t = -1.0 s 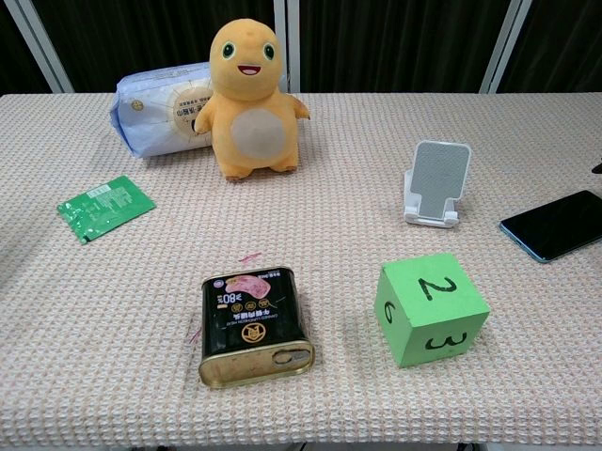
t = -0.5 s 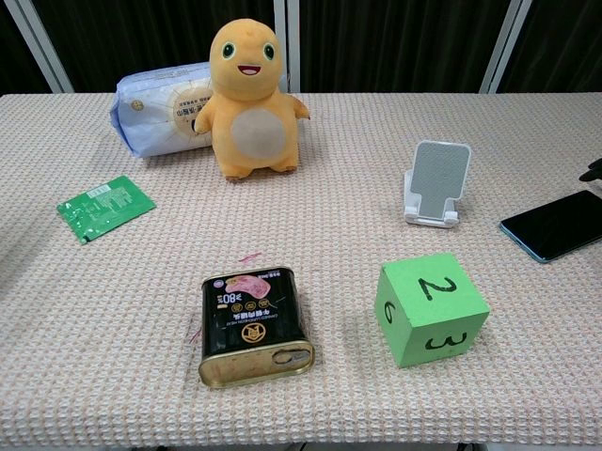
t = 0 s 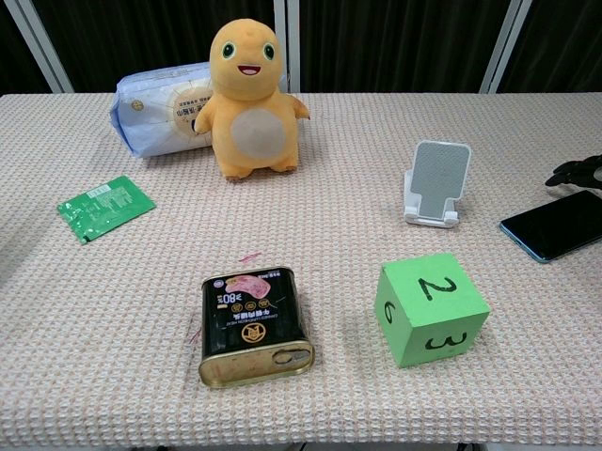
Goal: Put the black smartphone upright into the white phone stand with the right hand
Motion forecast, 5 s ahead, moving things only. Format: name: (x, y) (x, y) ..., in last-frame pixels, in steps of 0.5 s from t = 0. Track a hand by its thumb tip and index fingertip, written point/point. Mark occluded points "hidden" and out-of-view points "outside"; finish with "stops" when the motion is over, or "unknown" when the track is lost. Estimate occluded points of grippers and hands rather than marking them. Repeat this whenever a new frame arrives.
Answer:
black smartphone: (566, 225) (566, 225) (567, 225) (559, 223) (552, 220) (576, 202) (598, 102) (558, 70) (510, 93) (478, 114) (452, 131)
right robot hand: (600, 246)/(546, 184) (597, 245)/(542, 193) (590, 244)/(544, 200) (580, 242)/(541, 199) (574, 236)/(540, 193) (596, 217)/(567, 168) outside (566, 39)/(515, 30) (529, 74)/(472, 67) (495, 100)/(438, 96) (468, 121)/(413, 114)

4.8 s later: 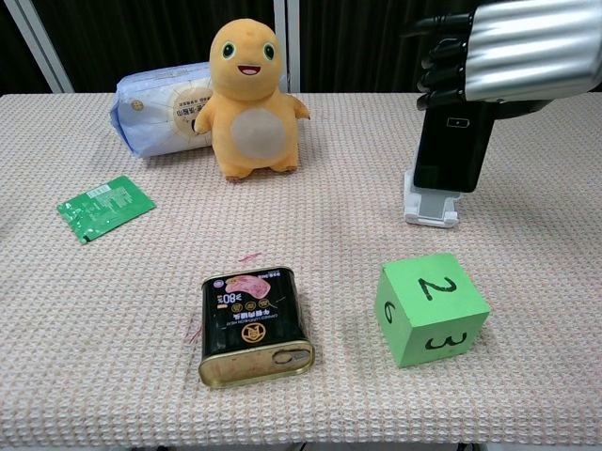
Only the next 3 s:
black smartphone: (457, 124) (445, 142) (448, 151) (442, 152) (443, 152) (449, 151) (449, 151)
right robot hand: (473, 113)/(419, 106) (460, 133)/(405, 127) (464, 142)/(408, 136) (476, 146)/(397, 141) (503, 139)/(405, 122) (532, 126)/(428, 89) outside

